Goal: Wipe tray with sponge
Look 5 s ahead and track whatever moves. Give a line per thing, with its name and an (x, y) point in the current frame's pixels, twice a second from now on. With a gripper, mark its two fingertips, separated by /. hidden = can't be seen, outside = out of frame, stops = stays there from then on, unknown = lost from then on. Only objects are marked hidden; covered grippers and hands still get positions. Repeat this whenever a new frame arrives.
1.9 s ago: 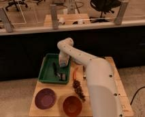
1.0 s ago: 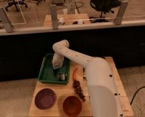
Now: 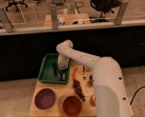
blue sponge: (63, 68) (61, 67) (58, 67) (57, 68) (61, 70) (62, 68) (61, 66) (58, 67) (59, 69) (63, 69) (62, 67)
robot's right gripper: (62, 67)/(61, 67) (63, 65)/(62, 65) (59, 64)/(58, 64) (56, 66)/(55, 66) (60, 69)/(59, 69) (62, 67)/(61, 67) (61, 65)/(60, 65) (57, 65)/(56, 65) (57, 69)/(57, 69) (62, 69)/(61, 69) (63, 66)/(62, 66)

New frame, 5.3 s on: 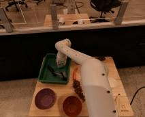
blue sponge: (61, 66) (56, 67) (56, 69) (60, 69) (60, 67) (58, 65) (56, 68) (58, 70) (61, 68) (63, 66) (58, 66)
robot's right gripper: (61, 65)/(60, 65) (55, 66)/(54, 66) (56, 69)/(55, 69) (59, 69)/(58, 69) (60, 65)/(60, 65) (58, 64)/(58, 64) (55, 67)/(54, 67) (58, 69)/(57, 69) (62, 69)/(61, 69) (62, 65)/(62, 65) (57, 65)/(56, 65)

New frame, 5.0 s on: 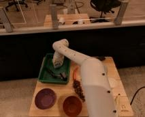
blue sponge: (58, 66) (55, 70) (59, 70) (62, 69) (60, 69) (58, 69) (58, 69) (59, 67) (60, 66) (60, 67) (61, 69)
robot's right gripper: (57, 65)/(56, 65) (55, 69)/(54, 69) (59, 70)/(59, 70) (63, 68)/(62, 68) (60, 65)/(59, 65) (57, 67)/(56, 67) (59, 69)/(59, 69) (62, 67)/(62, 67) (61, 66)/(61, 66) (57, 67)/(56, 67) (58, 70)/(57, 70)

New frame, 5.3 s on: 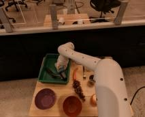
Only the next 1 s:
blue sponge: (61, 70) (62, 67) (62, 66)
robot's right gripper: (61, 69)/(60, 69) (63, 66)/(62, 66) (59, 65)/(58, 65)

